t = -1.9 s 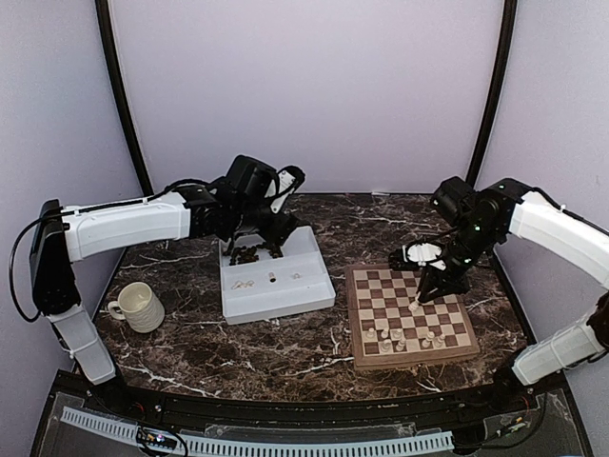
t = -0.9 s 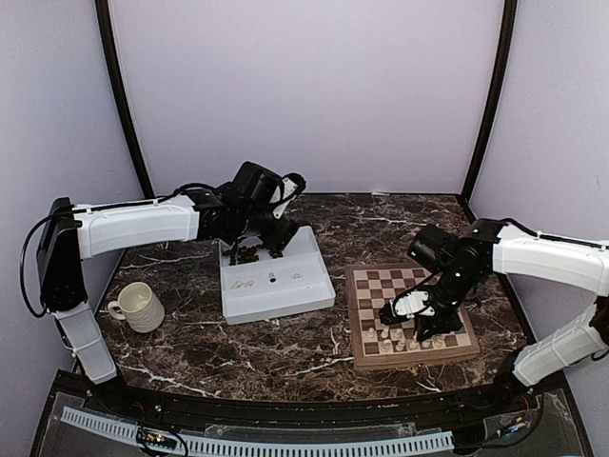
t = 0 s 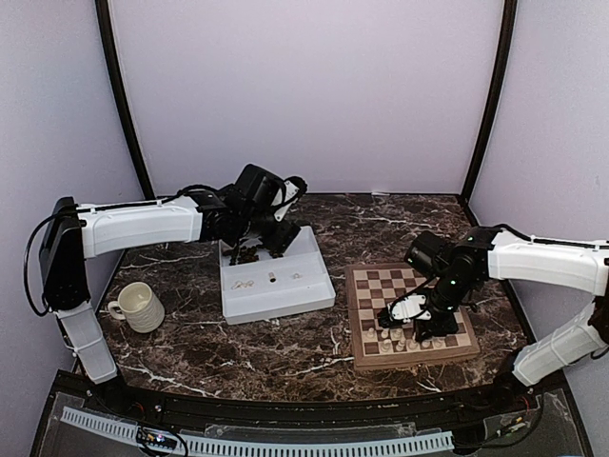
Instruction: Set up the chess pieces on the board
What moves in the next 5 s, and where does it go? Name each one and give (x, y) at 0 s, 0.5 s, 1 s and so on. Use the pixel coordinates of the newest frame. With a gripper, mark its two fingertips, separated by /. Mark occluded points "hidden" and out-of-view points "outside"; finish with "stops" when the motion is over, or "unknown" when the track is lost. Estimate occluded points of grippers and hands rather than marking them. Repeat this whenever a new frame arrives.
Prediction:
robot's left gripper: (273, 216)/(296, 234) (274, 218)/(296, 236) (272, 219)/(294, 237) (268, 246)/(282, 255) (267, 258)/(280, 264) (255, 276)/(270, 276) stops
robot's right gripper: (418, 339)/(417, 333) (419, 342)/(416, 332) (419, 332)/(415, 316) (402, 290)/(403, 277) (365, 257)/(368, 247) (299, 254)/(305, 246) (292, 276)/(299, 267) stops

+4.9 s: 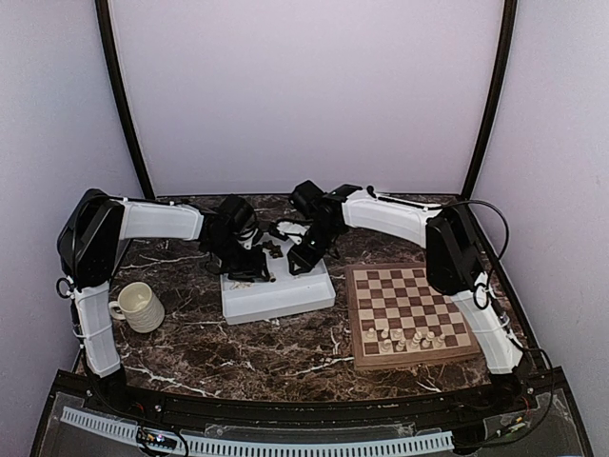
white pawn: (296, 276) (296, 276) hidden (370, 256) (393, 290) (408, 316) (410, 329) stops
robot's left gripper: (253, 279)/(268, 278) (253, 280)/(268, 280) (253, 279)/(267, 279) (263, 239)/(277, 240) (260, 247)/(273, 250) (259, 240)/(272, 243) (259, 240)/(272, 243) (259, 240)/(272, 243) (260, 241)/(273, 243) (260, 241)/(273, 244) (247, 253)/(261, 256)
robot's right gripper: (292, 274)/(300, 266) (295, 277)/(299, 272) (300, 265)/(302, 263) (339, 242)/(340, 240) (404, 294)/(405, 292) (406, 312)/(406, 309) (409, 327)/(410, 324) (409, 331)/(409, 327) (408, 331)/(409, 325) (408, 334)/(409, 325) (406, 296)/(408, 284)

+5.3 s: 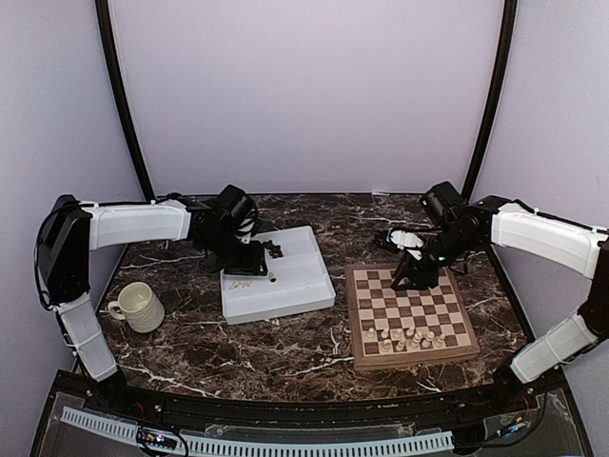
white pawn: (272, 277) (272, 277) hidden hidden hidden hidden (326, 244) (327, 246) (324, 252) (358, 262) (418, 286)
robot's left gripper: (251, 273)/(266, 273) (264, 278)/(278, 275) (268, 279)/(279, 278) (264, 281)/(272, 280) (261, 273)/(266, 274) (291, 250)/(295, 253) (313, 254)/(317, 257) (322, 253)/(326, 257) (323, 253)/(327, 257) (296, 233)/(319, 259) (249, 205)/(280, 220)
robot's right gripper: (394, 287)/(397, 276) (389, 288)/(392, 277) (389, 288)/(391, 277) (388, 287)/(390, 277) (385, 284)/(388, 274) (356, 250)/(360, 244) (334, 244)/(335, 247) (330, 247)/(330, 251) (328, 249)/(328, 250) (355, 246)/(356, 245) (421, 284)/(422, 281)

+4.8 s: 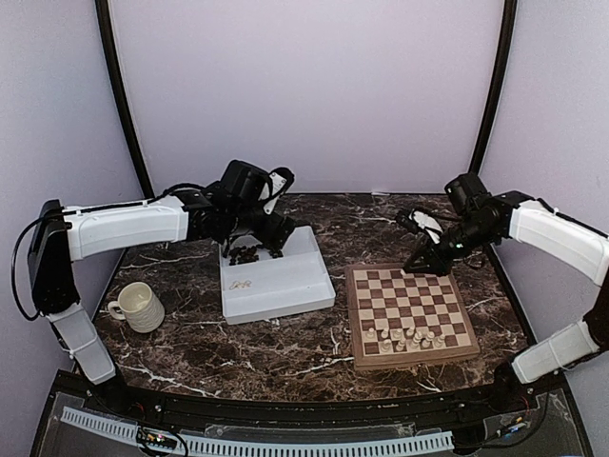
white pawn: (404, 271) (431, 308) (430, 324) (425, 331) stops
robot's left gripper: (261, 208)/(292, 228) (248, 213)/(279, 225) (251, 209)/(282, 223) (254, 213)/(285, 228) (256, 214)/(287, 230) (256, 214)/(287, 231) (256, 214)/(287, 231) (252, 215)/(283, 231) (227, 249)/(249, 251) (230, 286)/(245, 287) (234, 282)/(245, 284)
robot's right gripper: (405, 269)/(407, 266) (433, 310)/(434, 307) (432, 321)/(433, 318) (427, 330)/(428, 327) (424, 329)/(425, 325) (424, 331)/(424, 326) (423, 332)/(425, 325) (425, 320)/(427, 311) (419, 288)/(422, 278) (410, 287)/(412, 278) (407, 288)/(409, 280)

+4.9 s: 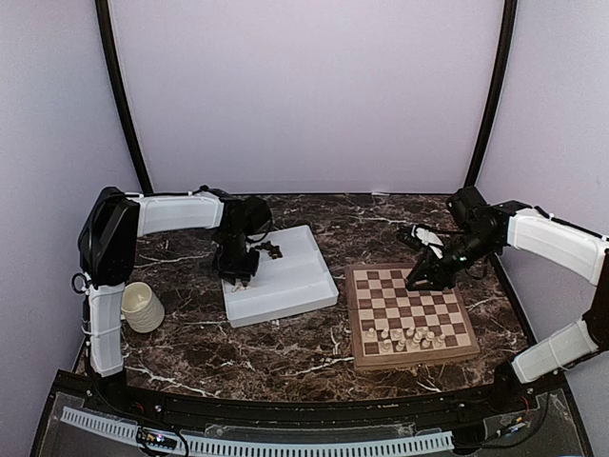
white chess piece: (236, 286) (235, 286) (235, 286) hidden hidden hidden (290, 229) (296, 218) (297, 218) (296, 234) (289, 313)
robot's left gripper: (233, 283)/(245, 284) (231, 282)/(244, 283) (230, 287)/(249, 288) (236, 289)/(247, 290) (241, 277)/(248, 277) (260, 270)/(264, 270) (299, 239)/(301, 237) (307, 226)/(306, 223) (308, 225)/(306, 221) (308, 228)/(305, 224) (311, 235)/(303, 215)
robot's right gripper: (408, 288)/(410, 279) (407, 288)/(408, 280) (405, 288)/(407, 280) (403, 287)/(405, 279) (396, 279)/(398, 271) (385, 269)/(386, 260) (343, 245)/(341, 232) (318, 234)/(315, 219) (315, 229)/(311, 212) (307, 233)/(303, 220) (305, 228)/(304, 223)

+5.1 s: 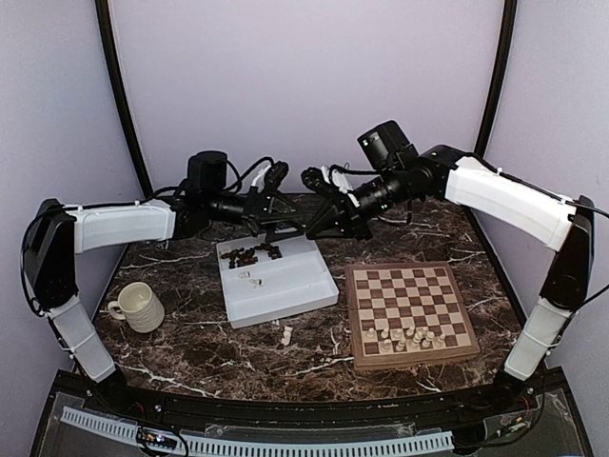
white chess piece: (286, 335) (255, 383) (238, 410) (241, 406) (241, 406) hidden (257, 384) (280, 309) (291, 283) (313, 271) (339, 256)
robot's left gripper: (303, 231)/(301, 213) (236, 208)/(264, 208) (219, 234)/(237, 238) (185, 299)/(207, 301) (170, 291)/(190, 287) (166, 287)/(186, 282) (180, 286)/(201, 284) (235, 275)/(249, 273) (281, 280)/(290, 275) (295, 282)/(297, 280) (341, 253)/(344, 253)
robot's right gripper: (309, 236)/(308, 232) (328, 277)/(326, 266) (328, 308)/(323, 293) (288, 386)/(281, 368) (254, 416)/(251, 395) (249, 417)/(247, 403) (258, 403)/(257, 397) (285, 299)/(286, 292) (296, 290)/(297, 283) (299, 288)/(301, 282) (394, 238)/(401, 225)

